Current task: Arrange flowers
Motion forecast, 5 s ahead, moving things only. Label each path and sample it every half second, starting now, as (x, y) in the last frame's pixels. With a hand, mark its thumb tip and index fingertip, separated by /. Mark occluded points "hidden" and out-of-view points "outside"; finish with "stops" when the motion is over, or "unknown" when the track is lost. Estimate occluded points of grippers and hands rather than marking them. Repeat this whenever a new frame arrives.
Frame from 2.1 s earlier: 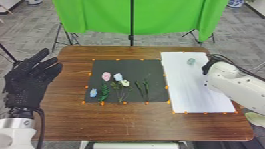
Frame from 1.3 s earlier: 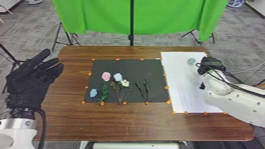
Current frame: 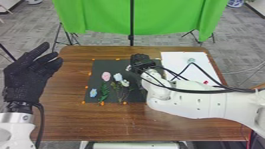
white flower head: (132, 68) (137, 72) (139, 76) (138, 77) (137, 77) stops
left hand: (47, 44)/(57, 54) (47, 44)/(57, 54) (50, 45)/(59, 54) (51, 46)/(59, 55) (51, 48)/(59, 57) (51, 49)/(59, 58) stops
right hand: (135, 70)/(132, 69) (138, 73)/(135, 72) (141, 77)/(138, 75) (141, 76)/(138, 74) (142, 75)/(139, 72) (143, 74)/(139, 71) (165, 68)/(163, 68) (187, 61)/(187, 64) (188, 62)/(189, 67) (188, 64)/(189, 69) (181, 64)/(182, 67)

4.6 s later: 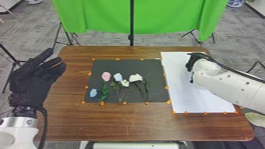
left hand: (51, 50)/(60, 59) (52, 51)/(60, 59) (52, 50)/(61, 59) (53, 49)/(61, 58) (55, 49)/(63, 58) (56, 49)/(64, 58) (56, 50)/(64, 59) (57, 50)/(65, 59) (57, 51)/(65, 60) stops
right hand: (188, 65)/(189, 70) (180, 64)/(180, 67) (168, 65)/(167, 66) (147, 74)/(144, 73) (148, 77)/(146, 76) (150, 79)/(148, 78) (150, 80)/(148, 79) (151, 81)/(148, 80) (151, 82)/(149, 80) (150, 82)/(150, 80) (145, 78)/(152, 79)

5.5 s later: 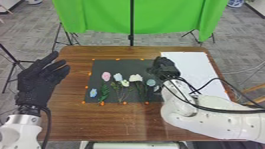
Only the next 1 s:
left hand: (57, 53)/(65, 62) (46, 57)/(57, 66) (34, 60)/(48, 71)
right hand: (148, 70)/(156, 73) (160, 55)/(163, 61) (173, 43)/(171, 51)

